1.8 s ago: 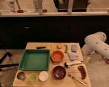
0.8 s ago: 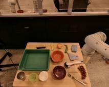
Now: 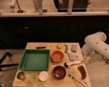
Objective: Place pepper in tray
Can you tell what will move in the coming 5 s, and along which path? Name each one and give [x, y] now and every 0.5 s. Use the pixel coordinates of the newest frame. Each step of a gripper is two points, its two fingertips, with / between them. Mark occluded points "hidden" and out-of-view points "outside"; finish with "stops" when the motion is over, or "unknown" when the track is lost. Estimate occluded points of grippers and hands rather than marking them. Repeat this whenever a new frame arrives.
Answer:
robot's right gripper: [84, 63]/[81, 50] [82, 57]/[74, 47] [80, 55]/[70, 46] [78, 53]/[69, 45] [74, 49]/[64, 43] [72, 48]/[62, 43] [70, 47]/[61, 44] [71, 48]/[61, 44] [70, 48]/[60, 45] [70, 47]/[60, 44] [69, 47]/[60, 44]

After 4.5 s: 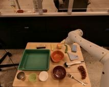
green chili pepper: [66, 49] [66, 49] [66, 49] [66, 49] [66, 49] [66, 49] [66, 49] [66, 49] [66, 48] [66, 48] [67, 45]
robot's right gripper: [70, 47]/[60, 44] [69, 47]/[60, 44] [70, 48]/[61, 44] [69, 48]/[64, 46] [69, 49]/[63, 47] [69, 49]/[62, 47] [70, 49]/[63, 47] [69, 50]/[62, 48] [68, 50]/[63, 48] [67, 48]/[66, 48] [67, 45]/[67, 45]

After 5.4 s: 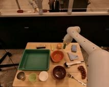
green chili pepper: [64, 44] [58, 45] [54, 48] [50, 51] [46, 56] [44, 59] [43, 59] [42, 59] stops
robot's right gripper: [64, 45]/[64, 45] [58, 45]/[57, 45] [53, 47]/[53, 47] [50, 52]/[50, 52] [45, 55]/[44, 56] [43, 59]/[43, 59] [42, 59]/[42, 59] [41, 58]/[41, 59] stops

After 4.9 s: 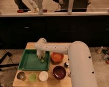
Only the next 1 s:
robot's right gripper: [41, 58]/[40, 58] [41, 58]/[40, 58] [44, 57]/[37, 60]

